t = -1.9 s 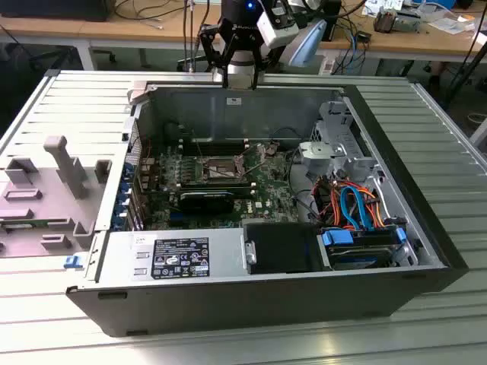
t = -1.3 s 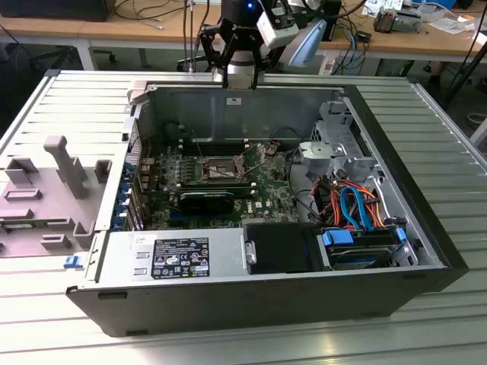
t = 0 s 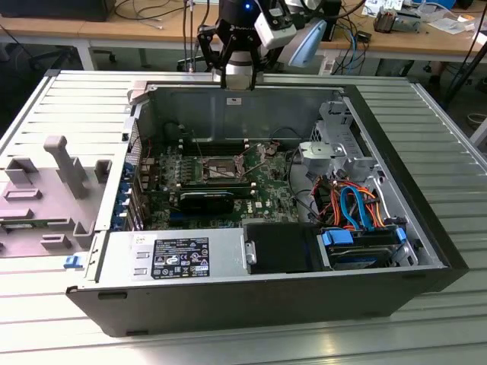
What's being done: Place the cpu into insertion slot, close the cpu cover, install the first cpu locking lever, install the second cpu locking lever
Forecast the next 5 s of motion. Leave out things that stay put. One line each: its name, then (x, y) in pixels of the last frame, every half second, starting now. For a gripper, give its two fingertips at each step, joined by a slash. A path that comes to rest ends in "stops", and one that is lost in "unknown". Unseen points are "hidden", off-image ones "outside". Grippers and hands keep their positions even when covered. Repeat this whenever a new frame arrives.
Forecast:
silver square CPU: (238, 81) (238, 85) (237, 88) (237, 89) (237, 89) (237, 90) stops
gripper: (250, 87)/(225, 86) (249, 91)/(225, 90) (249, 93)/(225, 92) (249, 94)/(225, 93) (249, 94)/(225, 93) (249, 95)/(225, 94) (248, 95)/(224, 94) stops

